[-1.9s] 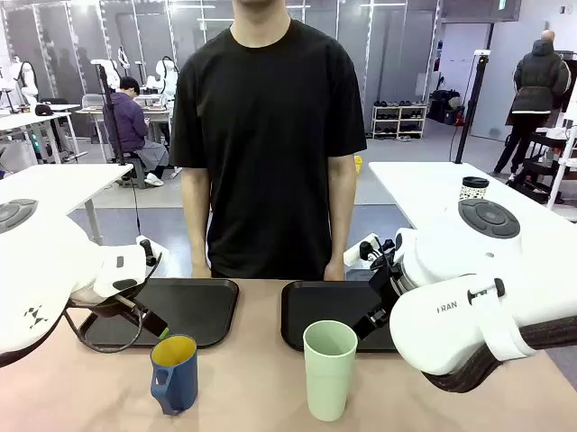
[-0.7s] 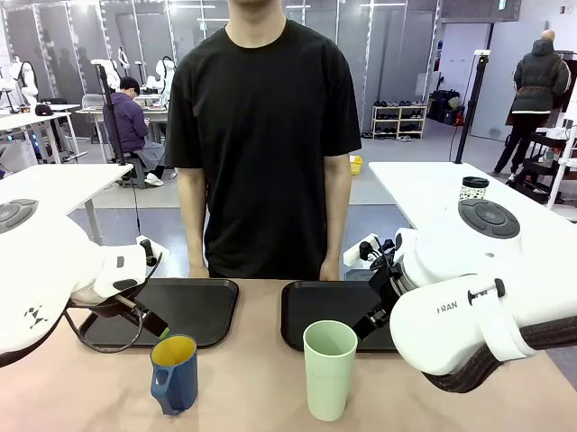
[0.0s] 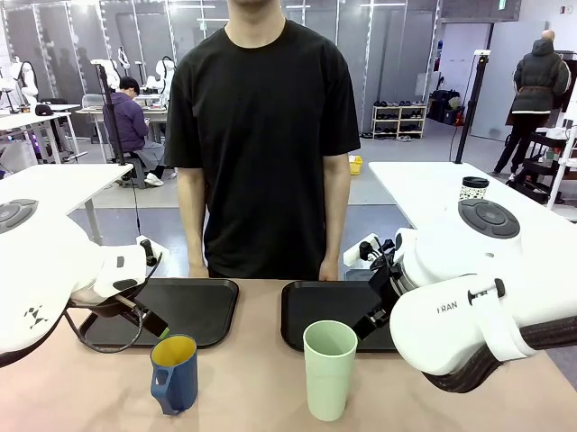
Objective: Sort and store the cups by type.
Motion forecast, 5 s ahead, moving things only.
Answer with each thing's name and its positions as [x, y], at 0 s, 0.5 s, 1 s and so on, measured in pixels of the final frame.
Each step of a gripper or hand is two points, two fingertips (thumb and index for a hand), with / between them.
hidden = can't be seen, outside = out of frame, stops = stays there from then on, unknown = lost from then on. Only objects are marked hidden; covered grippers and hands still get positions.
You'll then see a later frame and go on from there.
hand on the left: [206, 291]/[200, 304] [206, 291]/[200, 304] [206, 291]/[200, 304] [206, 291]/[200, 304] [206, 291]/[200, 304] [206, 291]/[200, 304] [206, 291]/[200, 304] [206, 291]/[200, 304] [204, 289]/[197, 302] [199, 288]/[192, 302] [195, 287]/[187, 301]
hand on the right: [321, 287]/[327, 301] [321, 287]/[327, 301] [321, 287]/[327, 301] [321, 287]/[327, 301] [321, 287]/[327, 301] [321, 287]/[327, 301] [321, 287]/[327, 301] [321, 287]/[327, 301] [296, 219]/[307, 229] [294, 222]/[307, 240] [292, 224]/[308, 251]
robot's left gripper: [164, 332]/[135, 313] [166, 321]/[138, 301] [170, 279]/[141, 258] [173, 275]/[143, 251] [125, 268]/[92, 251] [94, 280]/[60, 272] stops
robot's right gripper: [389, 311]/[358, 335] [391, 301]/[359, 324] [408, 238]/[371, 265] [411, 236]/[373, 264] [468, 242]/[427, 261] [486, 269]/[446, 279] [483, 274]/[444, 280] stops

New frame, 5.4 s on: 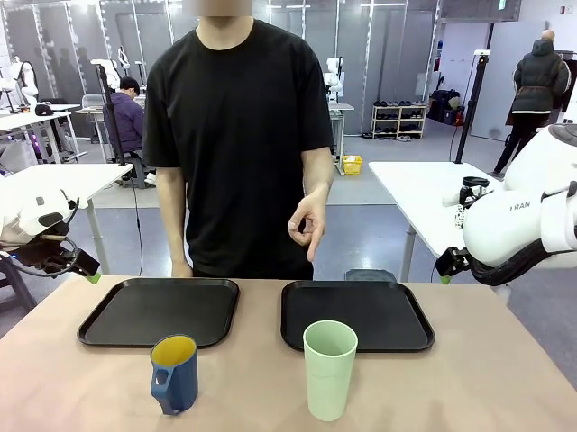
hand on the left: [191, 286]/[183, 301] [203, 291]/[196, 304] [206, 291]/[199, 305] stops
robot's right gripper: [483, 274]/[444, 280] [471, 264]/[444, 284] [467, 257]/[468, 291] [455, 259]/[462, 293] [451, 266]/[460, 300] [436, 315]/[456, 351] [412, 323]/[425, 361] [385, 318]/[393, 358] [373, 328]/[387, 367] [365, 332]/[380, 370] [364, 332]/[378, 370]

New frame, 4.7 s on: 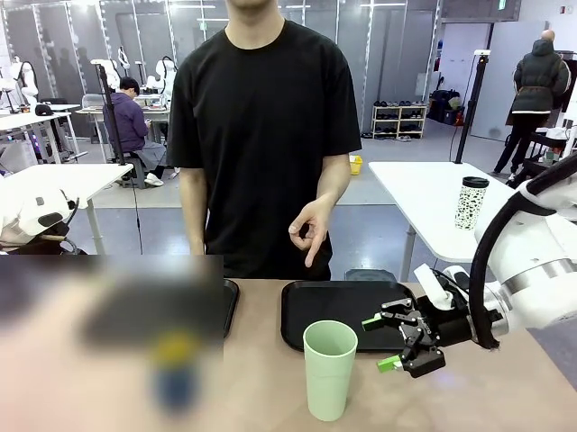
light green cup: [329, 369] [329, 369] [329, 369] [329, 369] [329, 369] [328, 368] [325, 369] [325, 371] [325, 371] [326, 366] [327, 357]
hand on the right: [292, 230]/[308, 266] [292, 230]/[308, 266] [291, 231]/[307, 266] [289, 232]/[306, 267] [290, 232]/[307, 268] [290, 233]/[307, 269] [290, 234]/[306, 270] [290, 235]/[307, 271] [290, 235]/[307, 271] [299, 246]/[313, 276] [313, 264]/[324, 285]
robot's right gripper: [363, 331]/[377, 369] [364, 332]/[378, 370] [350, 347]/[368, 386] [344, 353]/[362, 391] [334, 350]/[351, 387] [327, 349]/[345, 386] [320, 351]/[339, 388] [316, 363]/[339, 401] [307, 367]/[330, 404] [303, 367]/[326, 403] [301, 373]/[316, 394]

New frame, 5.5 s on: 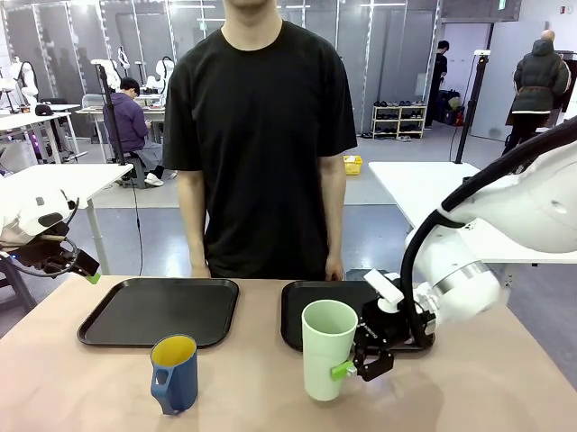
light green cup: [327, 348] [345, 340] [345, 341] [345, 341] [345, 341] [345, 341] [345, 341] [336, 331] [300, 300] [249, 263] [218, 260]
hand on the left: [209, 292]/[203, 305] [207, 291]/[201, 305] [205, 279]/[197, 292] [201, 249]/[191, 260] [199, 232]/[185, 247] [200, 234]/[180, 260] [204, 238]/[180, 269] [213, 239]/[190, 270] [218, 238]/[195, 268] stops
hand on the right: [327, 282]/[334, 293] [323, 285]/[328, 299] [321, 285]/[328, 299] [321, 285]/[327, 299] [318, 283]/[324, 295] [313, 277]/[319, 286] [313, 273]/[318, 281] [312, 277]/[317, 288] [317, 279]/[322, 292] stops
robot's right gripper: [303, 348]/[327, 380] [322, 335]/[345, 370] [322, 337]/[345, 372] [322, 337]/[345, 372] [322, 337]/[345, 372] [322, 337]/[345, 372] [322, 337]/[345, 372] [321, 336]/[344, 371] [280, 293]/[296, 322] [236, 260]/[246, 281] [205, 256]/[211, 275]

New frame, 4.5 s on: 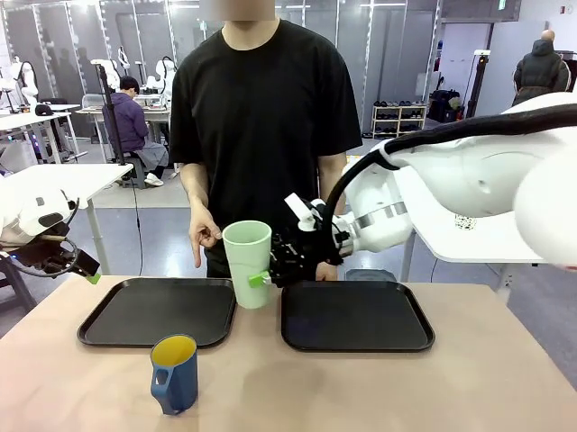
light green cup: [249, 263] [218, 260] [190, 268] [183, 274] [180, 280] [182, 284] [184, 285] [186, 285] stops
hand on the left: [220, 237]/[197, 266] [219, 237]/[198, 266] [220, 238]/[197, 266] [220, 238]/[196, 267] [219, 239]/[196, 267] [220, 239]/[197, 267] [222, 238]/[198, 267] [219, 245]/[198, 272] [207, 276]/[197, 294] [211, 285]/[204, 300] [211, 287]/[204, 301]
robot's right gripper: [236, 260]/[246, 281] [205, 256]/[211, 275] [180, 263]/[181, 282] [175, 268]/[174, 286] [174, 275]/[170, 292] [177, 279]/[173, 295] [180, 279]/[175, 297] [184, 278]/[180, 296] [193, 277]/[189, 295] [199, 281]/[196, 299] [213, 282]/[210, 299]

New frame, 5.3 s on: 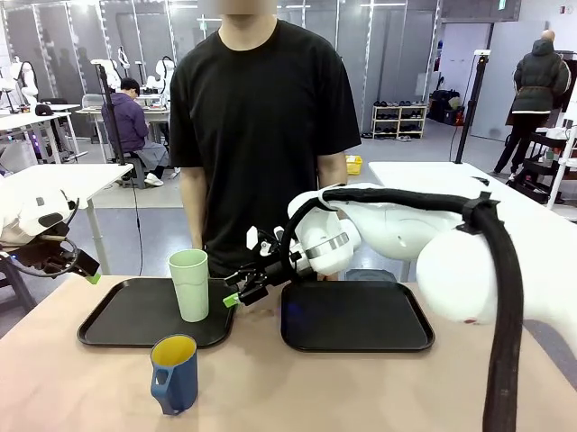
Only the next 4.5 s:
hand on the left: [211, 288]/[205, 302] [211, 288]/[205, 302] [212, 288]/[205, 302] [212, 288]/[206, 302] [213, 288]/[206, 302] [213, 288]/[206, 302] [213, 288]/[206, 302] [213, 288]/[206, 302] [215, 280]/[206, 295] [199, 166]/[185, 163]
robot's right gripper: [224, 283]/[222, 302] [226, 285]/[224, 303] [226, 284]/[224, 303] [226, 284]/[224, 303] [269, 291]/[262, 316] [318, 307]/[310, 339] [396, 303]/[386, 339] [450, 302]/[448, 341] stops

